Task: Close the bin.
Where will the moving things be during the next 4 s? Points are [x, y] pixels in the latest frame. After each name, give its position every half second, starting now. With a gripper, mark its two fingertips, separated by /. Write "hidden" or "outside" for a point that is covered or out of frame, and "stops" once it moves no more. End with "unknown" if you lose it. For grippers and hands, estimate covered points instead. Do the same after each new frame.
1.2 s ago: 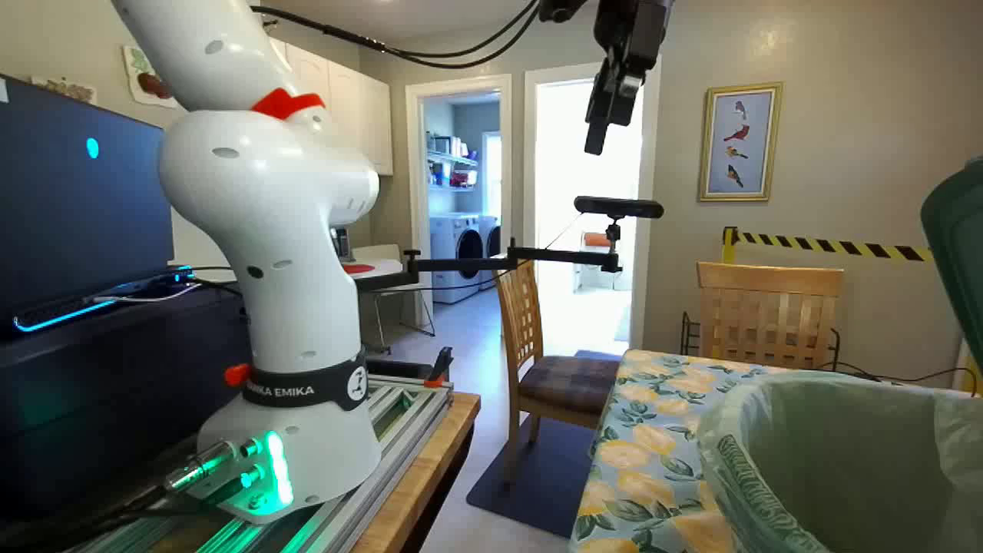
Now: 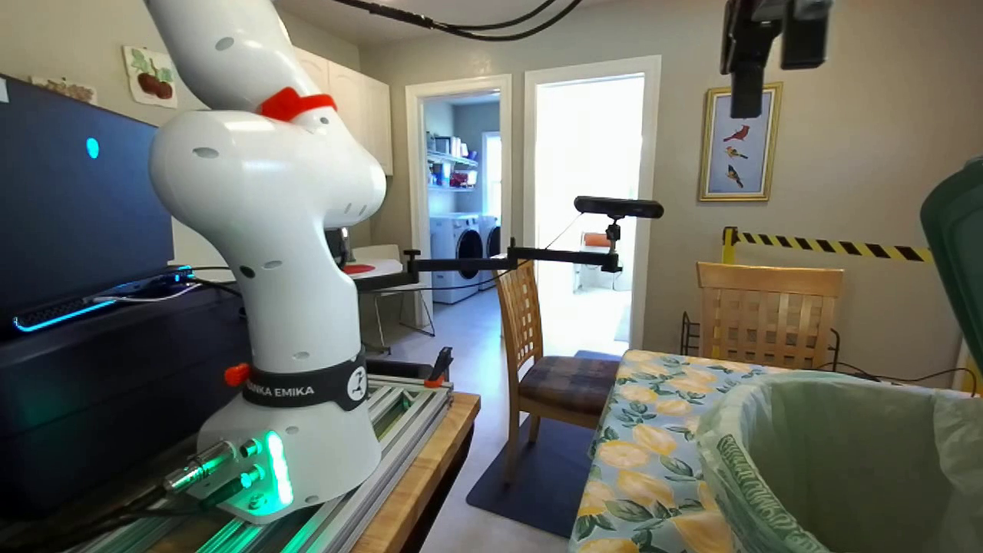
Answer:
green bin lid: [971, 261] [971, 261] [971, 261] [966, 268] [924, 357] [875, 464] stops
gripper: [807, 64]/[751, 115] outside/[904, 108] outside outside outside/[907, 167] [929, 158]/[846, 153] [856, 107]/[788, 121] stops

